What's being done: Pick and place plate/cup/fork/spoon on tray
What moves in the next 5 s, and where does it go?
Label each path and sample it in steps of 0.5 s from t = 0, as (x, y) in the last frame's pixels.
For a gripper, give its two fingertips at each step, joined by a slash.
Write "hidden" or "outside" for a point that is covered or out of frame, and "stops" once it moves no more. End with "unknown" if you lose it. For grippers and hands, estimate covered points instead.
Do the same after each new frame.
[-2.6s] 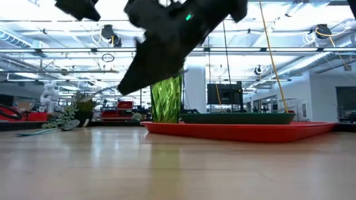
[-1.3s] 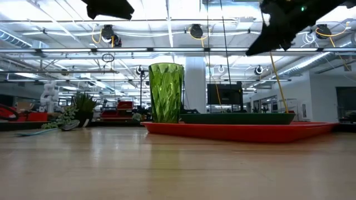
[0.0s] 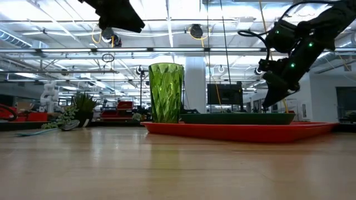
metal fork: (266, 106) (275, 112) (278, 117) (280, 121) hidden hidden hidden hidden hidden hidden hidden
robot's left gripper: (141, 31)/(144, 27) (145, 25)/(148, 21) (145, 25)/(148, 21) (145, 25)/(148, 21) (145, 25)/(148, 21) (145, 25)/(148, 21) (145, 25)/(148, 20) (145, 25)/(148, 20) (132, 43)/(135, 39) (75, 79)/(82, 80) (57, 106)/(66, 109)
robot's right gripper: (266, 104)/(266, 104) (270, 113)/(270, 113) (271, 120)/(272, 120) (273, 123)/(273, 123) (273, 123)/(274, 123) (273, 123)/(274, 123) (272, 123)/(274, 123) (266, 109)/(270, 110) (254, 72)/(256, 76) (246, 58)/(248, 62) (243, 54)/(244, 59)

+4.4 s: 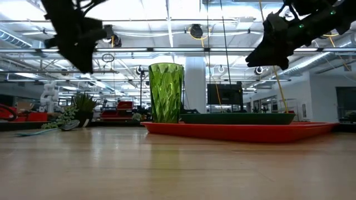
spoon with blue handle: (51, 129) (51, 129) (51, 129) (64, 129) (69, 129) (69, 129) (71, 129) (68, 128) stops
robot's left gripper: (86, 74)/(93, 74) (63, 98)/(71, 101) (40, 125)/(49, 128) (48, 131)/(58, 133) (48, 118)/(57, 120) (70, 123)/(80, 125) (76, 131)/(83, 132) (86, 120)/(86, 120) (81, 120)/(86, 122) stops
robot's right gripper: (248, 59)/(250, 63) (243, 54)/(244, 59) (244, 52)/(244, 57) (241, 47)/(241, 52) (241, 46)/(241, 51) (240, 46)/(241, 51) (240, 45)/(240, 50) (232, 45)/(232, 50) (225, 38)/(225, 44) (225, 37)/(225, 43) (223, 32)/(224, 38)

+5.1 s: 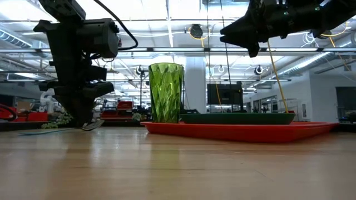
spoon with blue handle: (68, 128) (68, 128) (68, 128) (68, 128) (68, 128) (68, 128) (68, 128) (69, 128) (73, 128) (95, 93) (124, 44)
robot's left gripper: (80, 120)/(88, 122) (83, 120)/(91, 122) (117, 114)/(126, 111) (132, 105)/(140, 102) (97, 121)/(106, 120) (81, 121)/(88, 122) (79, 125)/(86, 126) (78, 133)/(84, 134) (86, 132)/(87, 132) (107, 99)/(108, 98) (143, 30)/(144, 29)
robot's right gripper: (223, 31)/(223, 38) (222, 27)/(222, 33) (222, 20)/(222, 26) (222, 20)/(222, 26) (222, 25)/(222, 31) (222, 23)/(222, 29) (222, 21)/(222, 28) (222, 20)/(222, 27) (222, 20)/(222, 27) (214, 23)/(215, 30) (170, 24)/(172, 31)

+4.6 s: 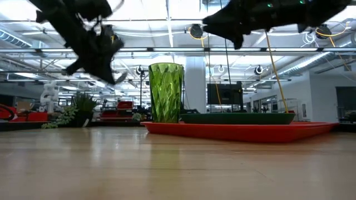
spoon with blue handle: (100, 84) (130, 34) (148, 11) (154, 7) (170, 5) (193, 4) (207, 2) hidden hidden hidden hidden
robot's left gripper: (114, 86)/(115, 86) (145, 22)/(146, 21) outside outside outside outside outside outside outside outside outside
robot's right gripper: (207, 21)/(208, 28) (163, 25)/(166, 32) (156, 13)/(162, 27) (155, 5)/(159, 18) (159, 14)/(160, 15) outside outside outside outside outside outside

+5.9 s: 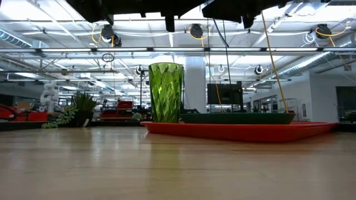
spoon with blue handle: (215, 20) (222, 20) (236, 23) (236, 54) (246, 71) (249, 87) (260, 96) (274, 104) (280, 112) (281, 117) (281, 117)
robot's left gripper: outside (207, 2)/outside (170, 13)/(172, 6) (156, 32)/(157, 27) (141, 46)/(143, 42) (125, 42)/(128, 36) (124, 46)/(126, 39) (124, 45)/(126, 37) (125, 42)/(127, 36) stops
robot's right gripper: (207, 13)/(208, 15) (215, 13)/(215, 13) (229, 20)/(229, 21) (236, 54)/(236, 55) (248, 72)/(248, 73) (246, 85)/(246, 85) (261, 95)/(261, 95) (276, 104)/(276, 104) (281, 115)/(282, 115) (282, 120)/(282, 120) (282, 120)/(283, 120)

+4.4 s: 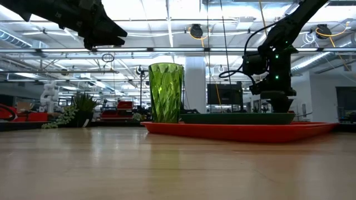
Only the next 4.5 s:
robot's left gripper: (125, 42)/(127, 35) (126, 42)/(127, 34) (126, 41)/(127, 34) (126, 40)/(128, 32) (128, 30)/(128, 23) (123, 44)/(123, 43) (112, 54)/(112, 53) (110, 51)/(110, 50) (110, 50)/(110, 50) (110, 46)/(110, 46)
robot's right gripper: (282, 120)/(283, 120) (282, 120)/(283, 120) (282, 120)/(284, 119) (270, 97)/(273, 97) (255, 59)/(255, 60) (251, 55)/(251, 55) (265, 67)/(265, 67) (284, 50)/(284, 50) (293, 34)/(293, 34) (289, 33)/(289, 33)

